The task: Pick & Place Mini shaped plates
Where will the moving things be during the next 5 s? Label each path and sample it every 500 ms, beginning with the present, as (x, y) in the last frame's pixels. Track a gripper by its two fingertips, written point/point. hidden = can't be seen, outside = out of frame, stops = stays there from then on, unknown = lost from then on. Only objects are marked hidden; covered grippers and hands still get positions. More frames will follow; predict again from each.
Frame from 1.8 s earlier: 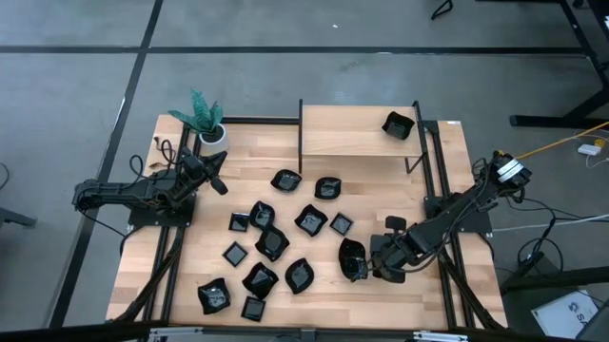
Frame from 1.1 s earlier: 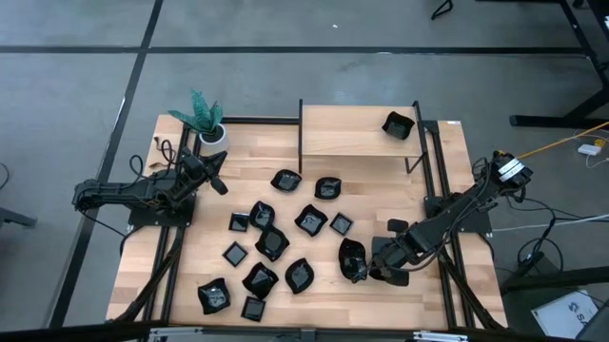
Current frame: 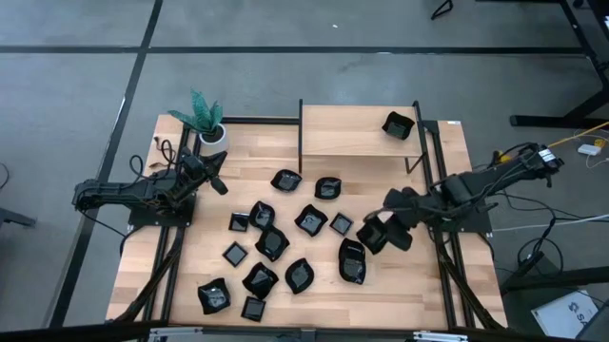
black wavy plate: (373, 237) (364, 209) (369, 204) (367, 191) (365, 187) (361, 187) (356, 189) (362, 178) (386, 141) (401, 120) (401, 118)
small black square plate: (373, 237) (364, 210) hidden hidden hidden (356, 215) stops
robot's right gripper: (383, 225)/(383, 225) (374, 201)/(374, 201) (379, 199)/(379, 199) (377, 182)/(377, 182) (373, 183)/(373, 183) (372, 180)/(372, 180) (365, 185)/(365, 185) (375, 174)/(375, 174) (401, 137)/(401, 137) (419, 123)/(419, 123) (414, 125)/(414, 125)

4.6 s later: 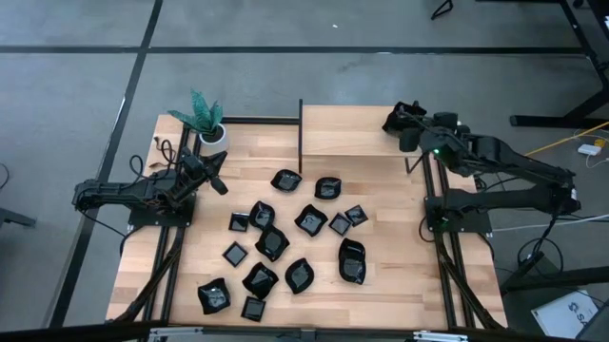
robot's left gripper: (226, 152)/(227, 153) (226, 152)/(227, 153) (226, 152)/(227, 153) (226, 152)/(227, 153) (226, 152)/(227, 153) (226, 152)/(227, 153) (226, 152)/(227, 153) (226, 152)/(227, 153) (227, 152)/(228, 152) (236, 173)/(236, 174) (252, 180)/(252, 182)
robot's right gripper: (419, 123)/(419, 123) (413, 126)/(413, 126) (412, 125)/(414, 126) (408, 128)/(411, 128) (391, 132)/(399, 131) (372, 160)/(377, 156) (363, 191)/(367, 185) (353, 201)/(356, 194) (353, 204)/(354, 196) (364, 209)/(365, 201) (368, 218)/(369, 210)

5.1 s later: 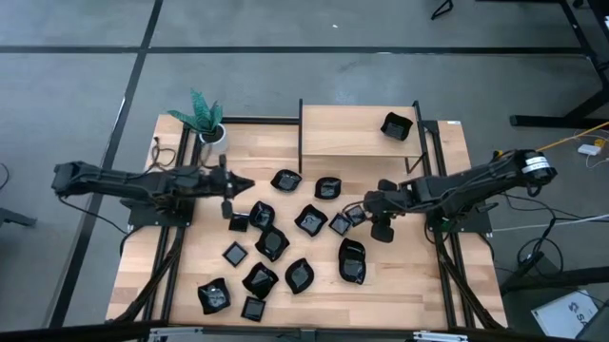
robot's left gripper: (257, 183)/(257, 185) (278, 190)/(278, 191) (296, 191)/(296, 193) stops

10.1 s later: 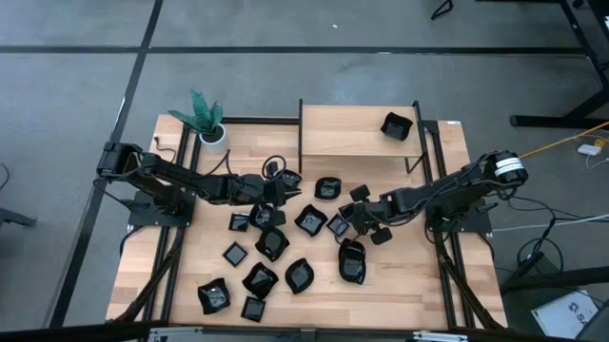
robot's left gripper: (302, 191)/(302, 192) (302, 191)/(302, 192) (302, 190)/(302, 192) (308, 200)/(308, 202) (334, 207)/(332, 214) (337, 201)/(337, 206) (338, 201)/(338, 202) (342, 207)/(342, 207) stops
robot's right gripper: (357, 219)/(356, 216) (356, 217)/(356, 216) (354, 217)/(354, 217) (354, 212)/(354, 212) (365, 212)/(365, 211) (369, 217)/(369, 215) (365, 213)/(365, 212) (367, 213)/(367, 212) (361, 211)/(361, 211) (361, 211)/(362, 204) (359, 212)/(360, 205)

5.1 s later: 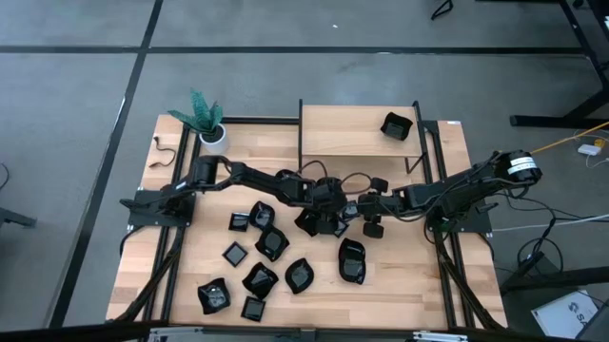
small black square plate: (349, 211) (348, 212) (348, 212) (347, 212) (347, 212) (347, 212) (346, 213) (342, 218) (339, 224) stops
black wavy plate: (311, 219) (294, 221) stops
robot's left gripper: (342, 210)/(342, 210) (342, 210)/(342, 211) (342, 212)/(342, 212) (342, 211)/(342, 211) (343, 211)/(343, 211) (345, 209)/(345, 209) (346, 208)/(346, 208) (350, 213)/(350, 213) (350, 216)/(350, 216) (336, 200)/(336, 200) (316, 202)/(316, 202)
robot's right gripper: (359, 212)/(360, 205) (357, 214)/(358, 207) (358, 216)/(358, 209) (356, 217)/(356, 210) (354, 216)/(354, 209) (355, 215)/(355, 208) (354, 214)/(355, 207) (349, 212)/(349, 204) (347, 219)/(346, 212) (350, 212)/(350, 204) (360, 218)/(360, 210)

